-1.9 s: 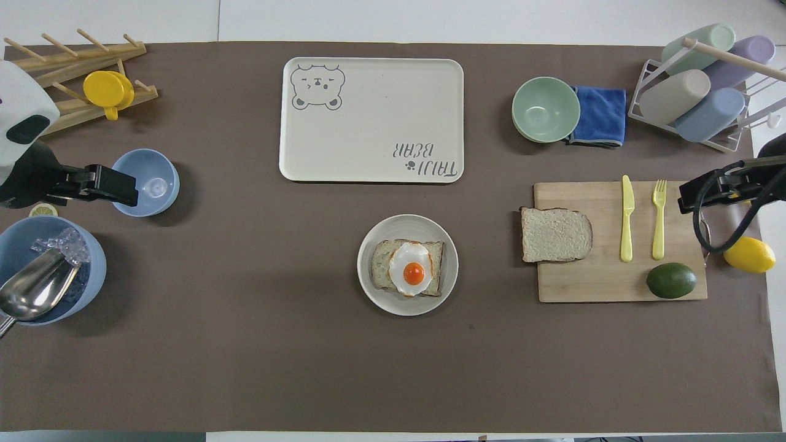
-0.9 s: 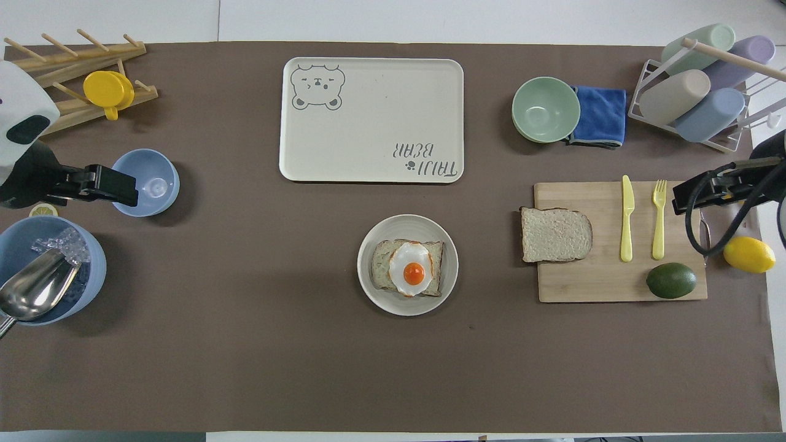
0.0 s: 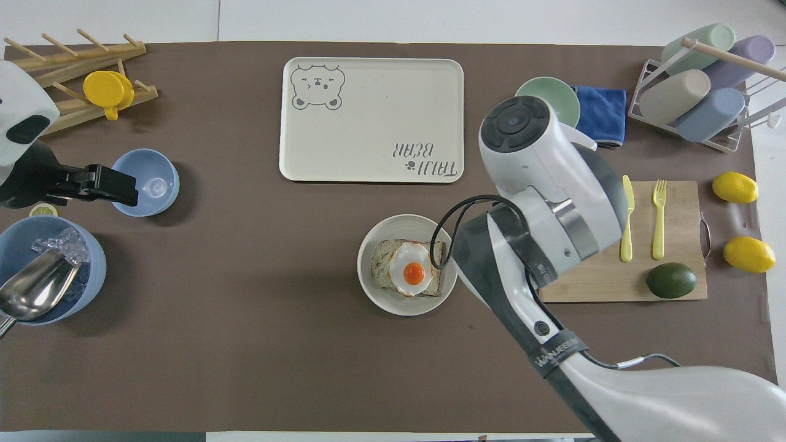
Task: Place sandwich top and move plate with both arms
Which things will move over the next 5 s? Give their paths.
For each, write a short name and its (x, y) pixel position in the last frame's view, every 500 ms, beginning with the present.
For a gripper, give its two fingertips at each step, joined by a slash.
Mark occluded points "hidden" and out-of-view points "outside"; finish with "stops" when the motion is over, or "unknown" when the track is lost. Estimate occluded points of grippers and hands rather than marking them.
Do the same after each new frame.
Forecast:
plain bread slice: hidden (556, 235) (556, 235) (561, 234) (557, 234) (529, 235) (502, 246) (480, 259) (467, 262) (445, 258) (418, 257)
robot's left gripper: (129, 196)/(62, 197) (129, 196)/(62, 197) (129, 196)/(62, 197) (129, 196)/(62, 197) (129, 196)/(62, 197) (129, 196)/(62, 197) (129, 196)/(62, 197) (122, 195)/(54, 197) (118, 195)/(51, 198) (113, 194)/(46, 198) (111, 194)/(44, 198)
robot's right gripper: (536, 233)/(490, 239) (551, 231)/(507, 238) (552, 237)/(510, 244) (547, 240)/(525, 244) (540, 241)/(533, 242) (515, 245)/(511, 246) (484, 254)/(480, 255) (478, 267)/(474, 268) (453, 270)/(449, 271) (432, 263)/(428, 264) (403, 265)/(399, 266)

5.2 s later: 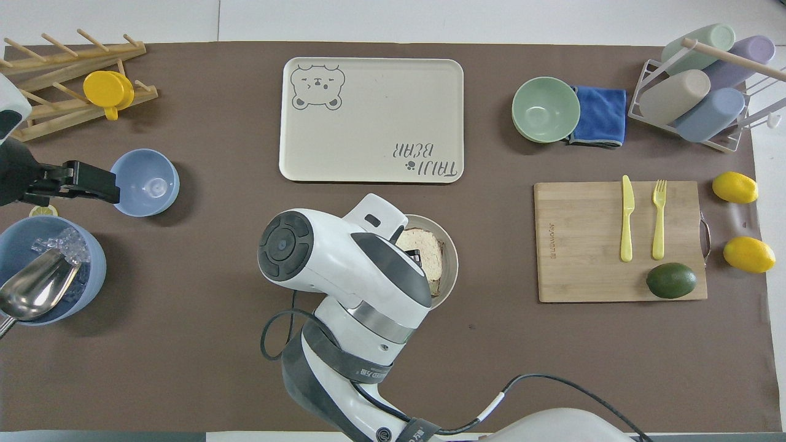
robot's left gripper: (110, 194)/(43, 198) (110, 194)/(43, 198) (110, 193)/(42, 198) (110, 192)/(42, 197) (110, 189)/(42, 193) (151, 188)/(89, 195) (233, 204)/(180, 211) (304, 219)/(258, 225) (338, 242)/(294, 245) (358, 252)/(316, 254) (364, 259)/(328, 261)
robot's right gripper: (399, 266)/(395, 267) (399, 266)/(395, 267) (392, 269)/(388, 270) (398, 268)/(371, 271) (411, 246)/(375, 247) (542, 192)/(483, 192) (690, 195)/(624, 195) (765, 212)/(698, 212) (752, 202)/(685, 205) (738, 202)/(672, 204) (742, 208)/(678, 209)

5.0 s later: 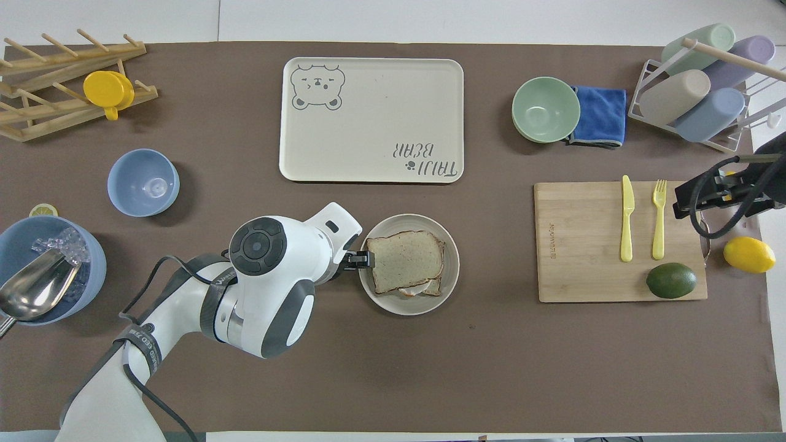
plain bread slice: (404, 262) (404, 262) (404, 262) (404, 262) (408, 262) (402, 239) (380, 182) (365, 141) (362, 112) (363, 111) (359, 118)
round white plate: (408, 264) (408, 264) (408, 264) (408, 264) (410, 267) (404, 244) (384, 190) (372, 148) (368, 119) (369, 119) (365, 125)
bread slice with fried egg: (408, 268) (408, 268) (408, 268) (408, 268) (409, 271) (404, 249) (385, 195) (373, 153) (369, 123) (371, 122) (366, 128)
robot's left gripper: (364, 259)/(329, 261) (363, 261)/(330, 263) (370, 269)/(342, 271) (368, 271)/(354, 272) (365, 269)/(363, 270) (356, 252)/(354, 252) (333, 197)/(331, 198) (323, 157)/(321, 158) (323, 133)/(322, 134) (326, 139)/(325, 140) (323, 141)/(316, 146)

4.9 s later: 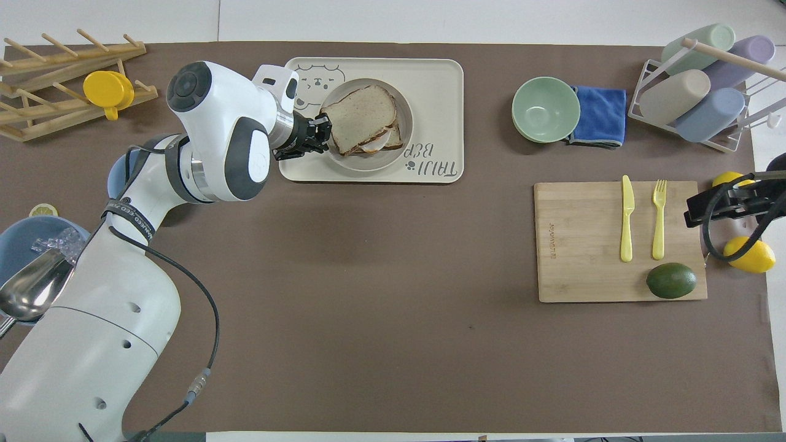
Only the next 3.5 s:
robot's left gripper: (323, 142)/(318, 145) (300, 118)/(267, 140) (220, 111)/(172, 133) (120, 139)/(56, 157) (100, 192)/(26, 206) (107, 204)/(35, 215) (108, 205)/(37, 217) (109, 196)/(39, 205)

